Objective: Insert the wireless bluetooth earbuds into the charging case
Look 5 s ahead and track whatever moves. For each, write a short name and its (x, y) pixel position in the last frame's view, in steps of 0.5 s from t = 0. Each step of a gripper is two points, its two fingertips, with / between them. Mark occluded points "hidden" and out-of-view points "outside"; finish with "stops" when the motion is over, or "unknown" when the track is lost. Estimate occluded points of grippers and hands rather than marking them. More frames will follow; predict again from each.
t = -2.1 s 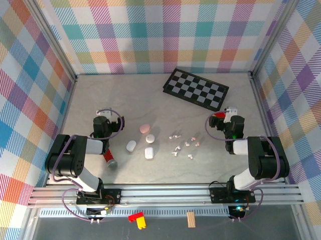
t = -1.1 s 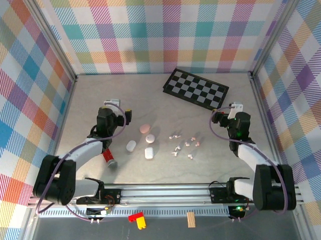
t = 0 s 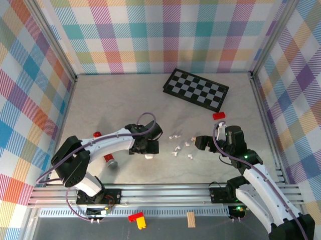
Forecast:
white rectangular charging case: (149, 153) (149, 153) (148, 152) (149, 136) (153, 121) (156, 116) (157, 115) (158, 112) (159, 110) (159, 109) (161, 108)
robot's left gripper: (137, 151)/(153, 150) (142, 153)/(153, 152) (145, 153)/(153, 153) (148, 135)/(155, 133) (151, 120)/(157, 115) (155, 115)/(160, 109) (155, 113)/(160, 108) (157, 111)/(162, 105) (157, 110)/(162, 104) (157, 110)/(162, 104) (154, 112)/(164, 100)
robot's right gripper: (196, 139)/(210, 140) (196, 142)/(211, 142) (195, 141)/(208, 142) (180, 140)/(191, 136) (165, 125)/(172, 120) (158, 117)/(163, 113) (158, 116)/(162, 112) (158, 114)/(161, 111) (158, 113)/(160, 110) (158, 109)/(160, 107) (162, 109)/(164, 108)

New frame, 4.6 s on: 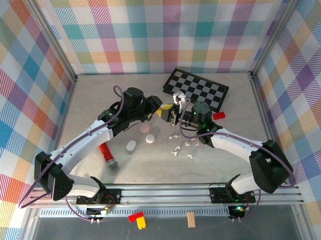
white rectangular charging case: (159, 109) (165, 107) (177, 106) (176, 112) (175, 116) (175, 116) (171, 116) (167, 116) (161, 116) (157, 117) (157, 118)
robot's left gripper: (157, 110)/(161, 103) (152, 108)/(163, 97) (152, 100)/(164, 108) (164, 111)/(168, 121) (174, 119)/(175, 125) (175, 119)/(175, 122) (174, 120)/(174, 123) (169, 117)/(170, 120) (160, 118)/(161, 121) (156, 120)/(158, 122) (156, 121)/(158, 124)
robot's right gripper: (159, 109)/(160, 108) (164, 110)/(166, 108) (179, 109)/(181, 107) (179, 114)/(180, 112) (179, 119)/(179, 116) (179, 119)/(179, 117) (179, 112)/(183, 104) (190, 107)/(199, 101) (187, 131)/(194, 133) (176, 151)/(181, 153) (174, 150)/(178, 152)

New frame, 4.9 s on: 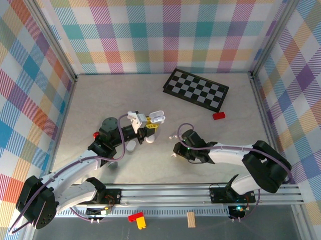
white rectangular charging case: (157, 118) (157, 119) (158, 119) (158, 120) (158, 121) (157, 121) (157, 121) (158, 122) (162, 126) (166, 127) (170, 128)
white stemmed earbud: (174, 155) (174, 155) hidden hidden hidden hidden hidden (177, 157) hidden hidden (168, 127)
robot's left gripper: (156, 121)/(158, 123) (156, 121)/(158, 124) (156, 121)/(158, 124) (157, 123)/(159, 126) (156, 125)/(158, 128) (156, 125)/(158, 127) (156, 125)/(158, 127) (156, 125)/(157, 127) (160, 131)/(162, 133) (167, 133)/(168, 135) (169, 133)/(170, 136)
robot's right gripper: (175, 150)/(179, 152) (173, 152)/(177, 154) (174, 153)/(176, 153) (178, 146)/(180, 146) (178, 154)/(181, 154) (177, 156)/(181, 156) (177, 157)/(181, 157) (178, 152)/(180, 152) (183, 133)/(185, 132) (176, 126)/(178, 124) (171, 126)/(173, 124)

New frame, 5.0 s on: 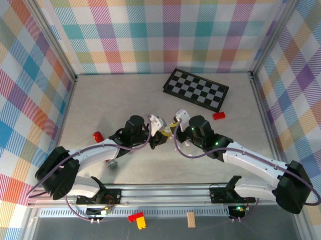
white rectangular charging case: (170, 128) (170, 127) (170, 127) (168, 128) (164, 129) (161, 130) (157, 130) (156, 130) stops
white stemmed earbud: (168, 127) (167, 127) (167, 127) (165, 129) (162, 131) (158, 132) (155, 132) (153, 132) stops
robot's left gripper: (169, 133)/(170, 136) (169, 131)/(170, 133) (170, 131)/(171, 133) (170, 130)/(171, 132) (166, 130)/(168, 132) (156, 135)/(158, 137) (155, 134)/(157, 136) (155, 134)/(157, 136) stops
robot's right gripper: (171, 126)/(173, 124) (170, 126)/(171, 124) (169, 126)/(171, 125) (170, 129)/(174, 124) (186, 125)/(194, 121) (184, 139)/(191, 140) (176, 147)/(181, 147) (175, 147)/(181, 148) (179, 147)/(183, 148) stops

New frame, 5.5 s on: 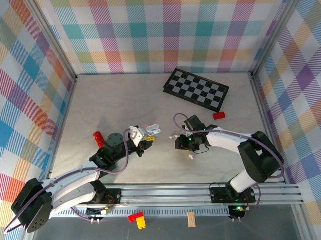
white rectangular charging case: (153, 130) (153, 130) (153, 131) (154, 132) (156, 133) (160, 134) (163, 134) stops
white stemmed earbud: (151, 133) (151, 133) (151, 133) (152, 134) (153, 135) (157, 136) (160, 136) stops
white stemmed earbud: hidden hidden (180, 148) hidden hidden hidden (167, 132) (166, 134) (166, 134) (166, 136) (167, 137)
robot's left gripper: (153, 135)/(154, 137) (153, 135)/(154, 137) (153, 135)/(154, 137) (153, 135)/(155, 137) (153, 136)/(155, 138) (160, 137)/(161, 140) (162, 139)/(163, 141) stops
robot's right gripper: (176, 147)/(182, 148) (178, 144)/(183, 145) (177, 146)/(182, 146) (179, 146)/(182, 147) (182, 140)/(184, 139) (178, 129)/(180, 127) (169, 131)/(171, 129) (168, 133)/(170, 130) (167, 133)/(169, 130) (167, 136)/(169, 132) (170, 131)/(178, 123)

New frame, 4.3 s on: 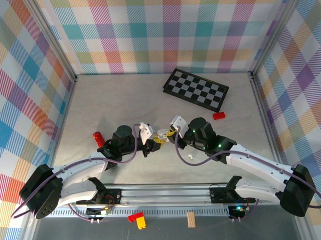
white rectangular charging case: (164, 135) (164, 136) (164, 136) (164, 136) (164, 135) (165, 133) (165, 133) (164, 124) (162, 113) (160, 110) (160, 108)
robot's left gripper: (163, 139)/(164, 141) (163, 139)/(164, 141) (163, 140)/(164, 142) (163, 138)/(164, 141) (162, 137)/(163, 139) (165, 136)/(165, 138) (165, 136)/(165, 139) (154, 125)/(162, 138) (139, 124)/(153, 133) (133, 129)/(148, 135) (132, 128)/(147, 134)
robot's right gripper: (167, 134)/(169, 131) (167, 137)/(173, 129) (166, 129)/(173, 123) (164, 134)/(168, 130) (166, 135)/(171, 128) (167, 138)/(169, 133) (168, 138)/(169, 135) (170, 131)/(172, 130) (163, 117)/(165, 117) (157, 112)/(162, 113) (163, 111)/(173, 112)

